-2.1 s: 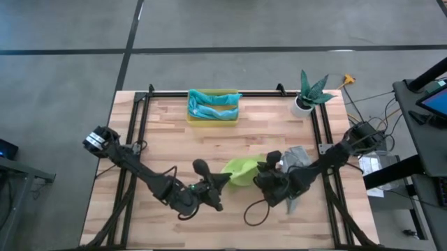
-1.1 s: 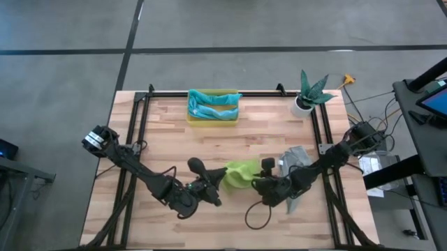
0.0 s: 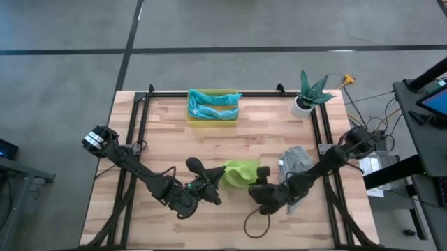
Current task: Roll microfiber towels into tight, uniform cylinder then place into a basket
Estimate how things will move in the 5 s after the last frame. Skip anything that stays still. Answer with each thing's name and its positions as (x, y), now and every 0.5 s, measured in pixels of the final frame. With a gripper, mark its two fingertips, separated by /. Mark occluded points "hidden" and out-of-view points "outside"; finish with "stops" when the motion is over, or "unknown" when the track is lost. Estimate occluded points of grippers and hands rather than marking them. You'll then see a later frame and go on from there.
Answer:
green microfiber towel: (242, 173) (242, 172) (242, 172) (242, 172) (241, 172) (241, 172) (241, 172) (233, 171) (226, 189) (225, 197) (233, 171)
robot's left gripper: (226, 166)/(226, 166) (226, 166)/(226, 166) (226, 166)/(226, 166) (226, 166)/(226, 166) (226, 167)/(226, 167) (226, 166)/(226, 166) (226, 167)/(226, 167) (212, 164)/(212, 164) (197, 191)/(197, 191) (191, 197)/(191, 197) (186, 158)/(186, 158)
robot's right gripper: (248, 189)/(248, 184) (249, 184)/(249, 178) (248, 183)/(248, 176) (247, 179)/(248, 173) (245, 178)/(247, 172) (246, 178)/(247, 172) (246, 175)/(246, 174) (251, 162)/(251, 162) (254, 177)/(254, 177) (260, 187)/(260, 187) (261, 144)/(261, 144)

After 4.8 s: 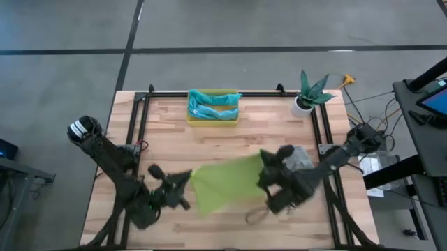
green microfiber towel: (227, 181) (241, 155) (238, 162) (241, 191) (241, 201) (236, 192) (240, 189) (240, 187) (236, 182) (236, 181) (239, 177)
robot's left gripper: (193, 171)/(193, 171) (182, 155)/(182, 155) (190, 160)/(190, 160) (208, 177)/(210, 185) (223, 177)/(226, 189) (221, 176)/(224, 188) (228, 177)/(230, 190) (242, 175)/(247, 186) (244, 163)/(251, 171) (239, 163)/(246, 171) (239, 164)/(245, 172)
robot's right gripper: (260, 151)/(260, 151) (262, 145)/(262, 145) (253, 159)/(253, 158) (248, 180)/(248, 180) (245, 203)/(245, 203) (244, 181)/(244, 181) (247, 173)/(247, 173) (245, 172)/(245, 172) (246, 174)/(246, 174) (257, 170)/(257, 170) (259, 170)/(259, 170)

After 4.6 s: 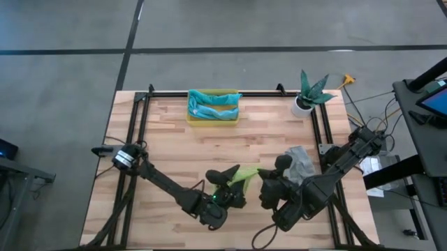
green microfiber towel: (236, 181) (239, 176) (242, 171) (242, 169) (242, 172) (241, 181) (241, 184) stops
robot's left gripper: (239, 164)/(245, 172) (238, 163)/(244, 170) (235, 151)/(241, 158) (235, 150)/(240, 156) (241, 164)/(242, 168) (246, 194)/(246, 195) (244, 213)/(244, 213) (239, 174)/(239, 174) (233, 186)/(233, 189) (229, 202)/(226, 204) (234, 201)/(228, 204)
robot's right gripper: (258, 169)/(258, 169) (259, 170)/(259, 170) (263, 174)/(263, 174) (266, 177)/(266, 177) (265, 177)/(265, 177) (265, 179)/(265, 179) (263, 183)/(263, 183) (262, 181)/(262, 181) (270, 174)/(270, 174) stops

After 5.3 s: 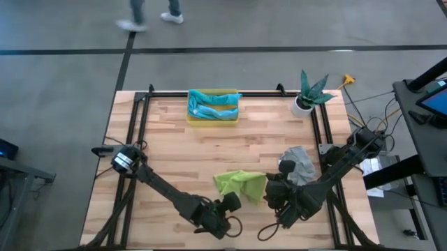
robot's left gripper: (237, 202)/(231, 205) (241, 198)/(235, 199) (241, 193)/(234, 195) (240, 193)/(234, 194) (240, 195)/(238, 195) (240, 201)/(239, 203) (242, 196)/(240, 200) (240, 194)/(239, 199) (238, 199)/(238, 199) (231, 196)/(231, 196) (225, 179)/(225, 179)

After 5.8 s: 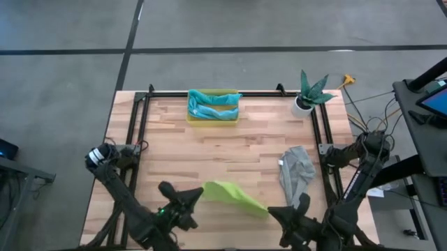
green microfiber towel: (233, 197) (229, 187) (225, 178) (232, 167) stops
robot's left gripper: (204, 187)/(204, 187) (200, 193)/(200, 193) (188, 165)/(188, 165) (190, 163)/(190, 163) (202, 169)/(202, 169) (209, 178)/(209, 178) (212, 189)/(212, 189) (212, 197)/(212, 197) (215, 157)/(215, 157) (210, 142)/(211, 146) (210, 136)/(213, 142)
robot's right gripper: (267, 208)/(267, 208) (263, 194)/(263, 194) (259, 156)/(259, 156) (261, 145)/(261, 145) (261, 147)/(261, 147) (259, 152)/(259, 152) stops

